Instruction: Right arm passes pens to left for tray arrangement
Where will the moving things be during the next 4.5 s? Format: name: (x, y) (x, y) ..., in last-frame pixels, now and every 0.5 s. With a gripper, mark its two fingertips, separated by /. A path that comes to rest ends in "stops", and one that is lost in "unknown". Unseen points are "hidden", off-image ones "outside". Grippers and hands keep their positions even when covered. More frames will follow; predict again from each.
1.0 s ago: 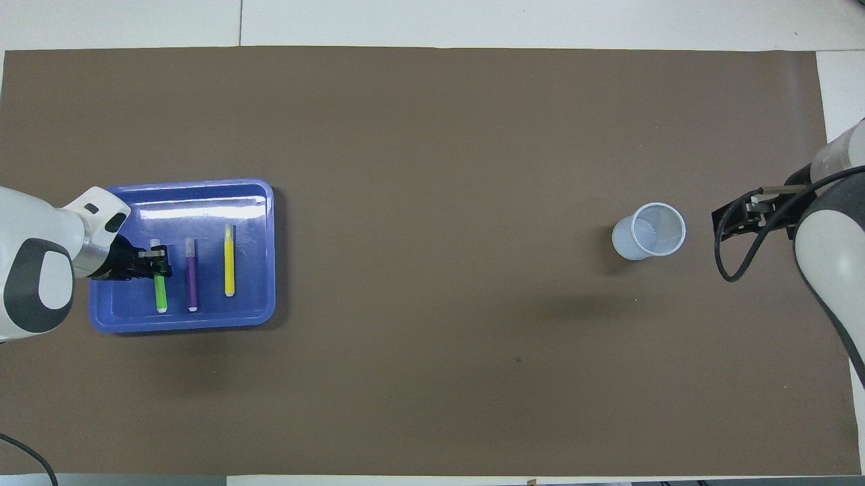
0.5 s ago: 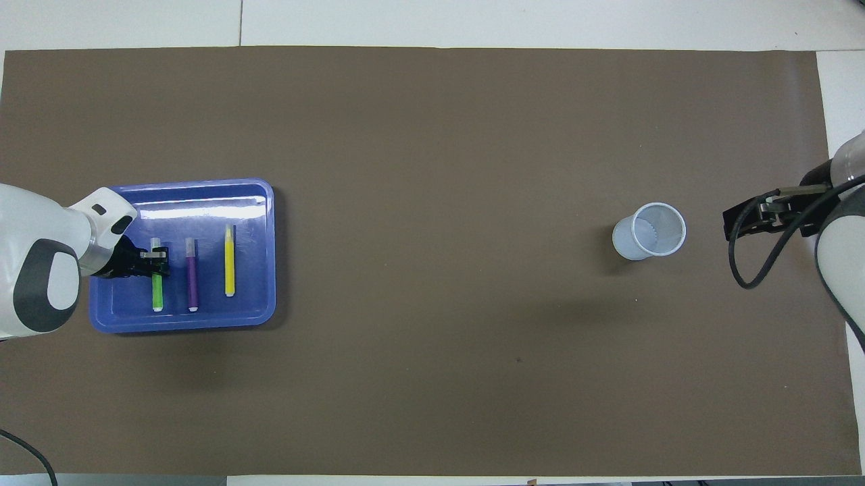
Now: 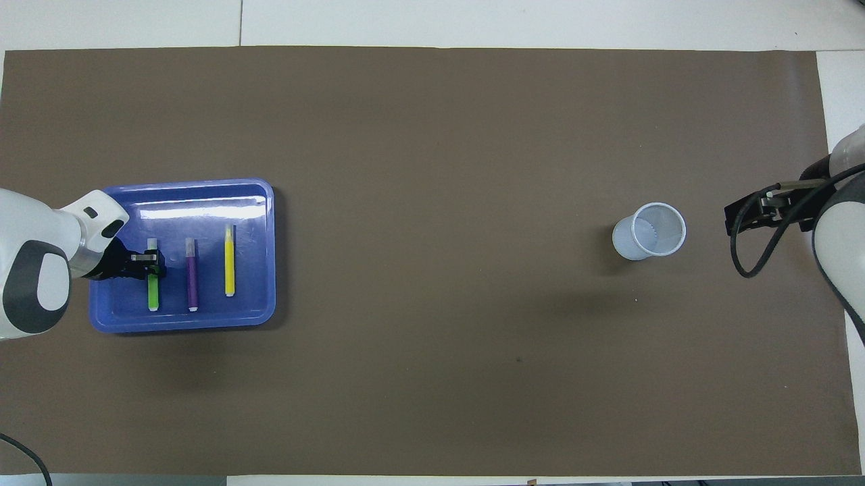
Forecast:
green pen: (153, 275) (139, 276) (128, 277) stops
robot's left gripper: (161, 270)/(142, 272) (168, 268)/(122, 273) (168, 268)/(122, 273) (159, 263)/(112, 268) (146, 231)/(87, 238) (118, 255)/(41, 261) (117, 259)/(42, 266) (108, 245)/(28, 252) (142, 237)/(68, 243) (144, 237)/(70, 243)
robot's right gripper: (800, 224)/(731, 228) (806, 222)/(735, 226) (822, 220)/(749, 226) (849, 226)/(774, 231) (840, 227)/(766, 230) stops

